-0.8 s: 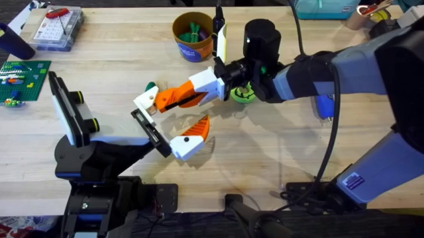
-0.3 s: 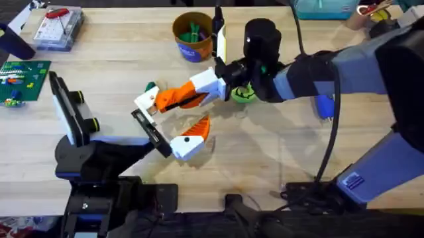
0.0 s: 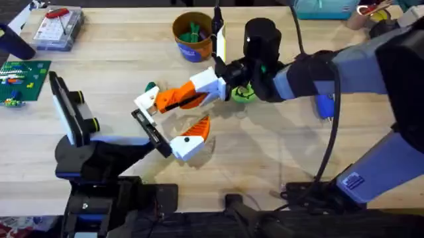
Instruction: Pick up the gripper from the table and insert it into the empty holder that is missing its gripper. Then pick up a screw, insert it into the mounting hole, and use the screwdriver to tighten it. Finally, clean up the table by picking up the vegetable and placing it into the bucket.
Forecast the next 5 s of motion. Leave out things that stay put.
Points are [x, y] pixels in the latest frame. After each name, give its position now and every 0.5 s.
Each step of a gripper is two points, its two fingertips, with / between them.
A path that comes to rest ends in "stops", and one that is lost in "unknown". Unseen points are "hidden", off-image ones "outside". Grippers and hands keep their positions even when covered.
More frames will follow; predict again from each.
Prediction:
left gripper: [183, 85]/[209, 115] [183, 84]/[209, 114] [181, 83]/[207, 113] [180, 82]/[207, 111] [180, 82]/[207, 111] [182, 84]/[209, 114] [186, 87]/[211, 119] [188, 90]/[212, 123] stops
right gripper: [160, 109]/[162, 112] [158, 114]/[160, 117] [155, 114]/[158, 116] [150, 111]/[152, 113] [148, 110]/[151, 112] [149, 110]/[152, 113] [151, 111]/[154, 114] stops

